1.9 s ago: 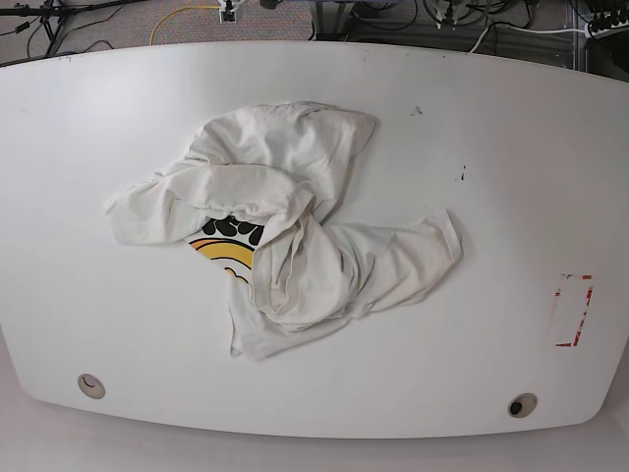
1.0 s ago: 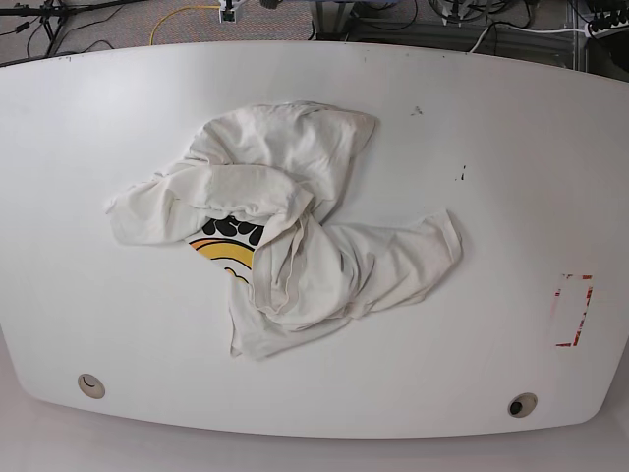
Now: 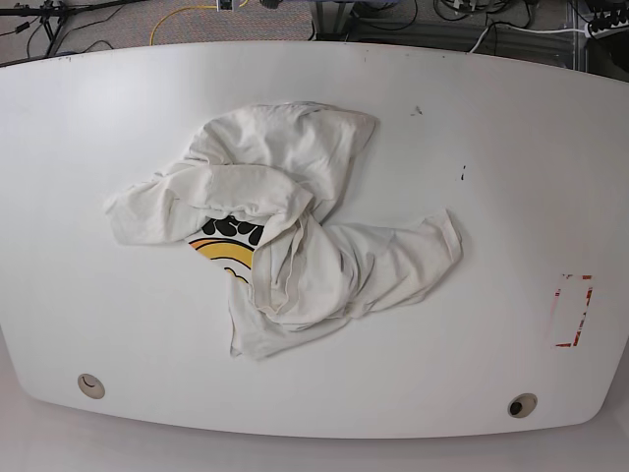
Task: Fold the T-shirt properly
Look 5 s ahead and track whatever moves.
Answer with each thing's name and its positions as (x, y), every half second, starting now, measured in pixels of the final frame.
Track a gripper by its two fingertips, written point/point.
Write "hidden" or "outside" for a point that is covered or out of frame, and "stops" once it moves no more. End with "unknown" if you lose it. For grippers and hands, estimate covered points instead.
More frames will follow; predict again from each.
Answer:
robot's left gripper: outside outside outside outside outside outside (517, 11)/(488, 8) (530, 13)/(500, 10) (531, 14)/(500, 13) (541, 22)/(511, 22) (548, 37)/(517, 37)
robot's right gripper: outside outside outside outside outside outside outside outside outside outside outside/(214, 0)

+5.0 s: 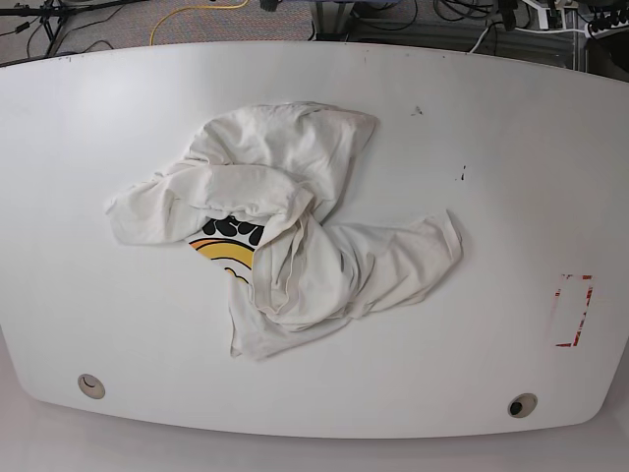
robot's left gripper: (548, 37)/(517, 37) (557, 51)/(525, 52) (576, 68)/(544, 70) (571, 95)/(538, 99) (577, 99)/(537, 102) (576, 115)/(535, 120) (575, 140)/(539, 145) (580, 152)/(540, 157) stops
robot's right gripper: outside/(214, 0) (230, 17)/(210, 18) (231, 43)/(211, 45) (230, 69)/(209, 71) (225, 83)/(204, 84) (253, 116)/(224, 122) (242, 161)/(210, 168) (238, 176)/(212, 181) (267, 175)/(233, 185) (270, 188)/(233, 198) (258, 214)/(221, 225)

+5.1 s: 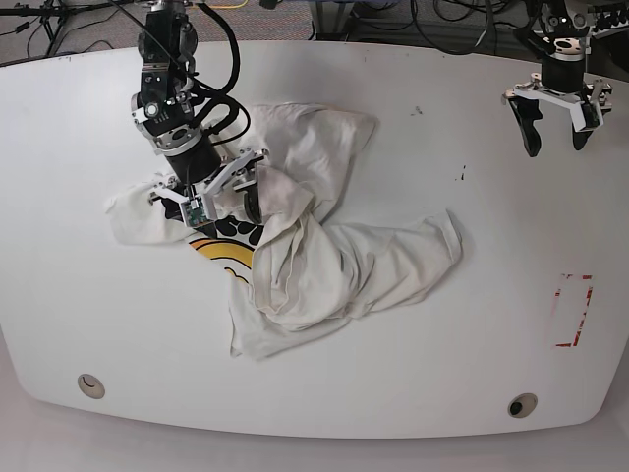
white printed T-shirt: (288, 226) (288, 226) (290, 226) (292, 225) (303, 221) (309, 220) (310, 220) (310, 220) (310, 220) (300, 228) (295, 237)
robot's left gripper: (578, 154)/(538, 159) (578, 154)/(537, 160) (580, 156)/(540, 161) (584, 155)/(544, 161) (587, 156)/(547, 162) (590, 166)/(550, 173) (589, 165)/(549, 172) (590, 173)/(550, 180) stops
robot's right gripper: (255, 224)/(218, 235) (252, 226)/(217, 236) (260, 221)/(226, 231) (276, 216)/(244, 231) (286, 203)/(253, 220) (300, 207)/(265, 224) (320, 207)/(281, 231) (323, 205)/(302, 219) (320, 200)/(310, 206) (293, 213)/(288, 216) (288, 227)/(287, 228)

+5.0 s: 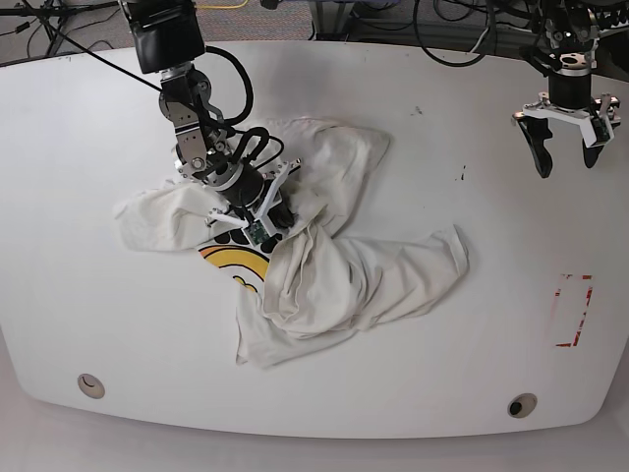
robot's left gripper: (590, 171)/(551, 180) (591, 172)/(551, 180) (581, 189)/(536, 198) (572, 195)/(524, 204) (558, 185)/(511, 191) (539, 191)/(492, 194) (539, 199)/(491, 202) (542, 200)/(494, 203) (532, 202)/(484, 203) (517, 203)/(469, 202) (530, 205)/(481, 206)
robot's right gripper: (288, 227)/(287, 228) (291, 239)/(280, 244) (297, 237)/(275, 249) (267, 238)/(236, 253) (266, 234)/(232, 249) (271, 222)/(238, 236) (259, 205)/(225, 218) (199, 213)/(164, 218) (197, 197)/(165, 201) (179, 208)/(148, 210) (171, 254)/(141, 253)

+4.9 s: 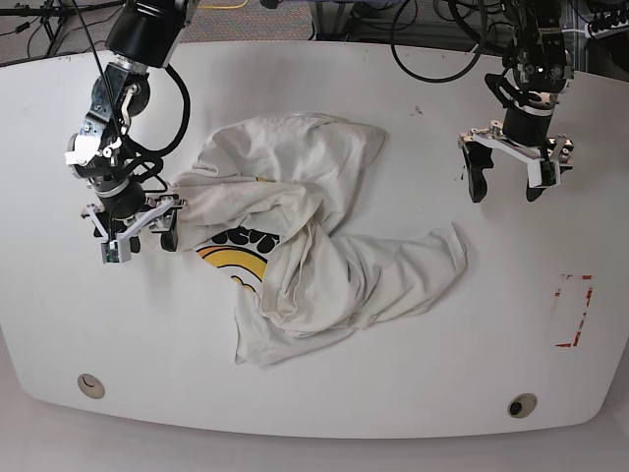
robot's right gripper: (169, 251)/(138, 251) (182, 259)/(153, 256) (191, 231)/(162, 231) (199, 241)/(173, 242) (202, 246)/(182, 247) (181, 275)/(151, 275) (186, 276)/(150, 276) (181, 246)/(150, 246) (184, 250)/(153, 250) (265, 251)/(215, 269) (330, 205)/(283, 238)

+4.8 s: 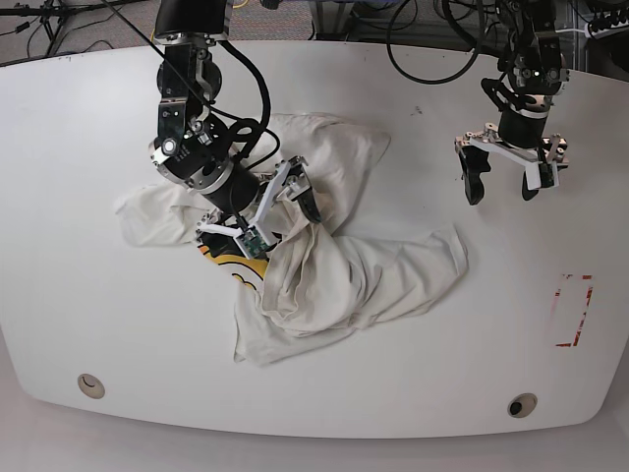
robot's left gripper: (526, 205)/(478, 209) (529, 207)/(480, 210) (530, 207)/(482, 210) (530, 207)/(482, 210) (530, 207)/(482, 210) (477, 198)/(429, 187) (406, 178)/(362, 151) (383, 157)/(343, 130) (382, 162)/(342, 136) (357, 159)/(336, 146) (358, 156)/(355, 155)
robot's right gripper: (315, 226)/(266, 255) (339, 191)/(295, 224) (326, 191)/(285, 219) (308, 207)/(288, 219) (300, 213)/(298, 214) (300, 237)/(298, 238) (292, 263)/(290, 265) (292, 262)/(290, 263) (292, 262)/(289, 263) (292, 263)/(290, 265) (259, 280)/(256, 281)

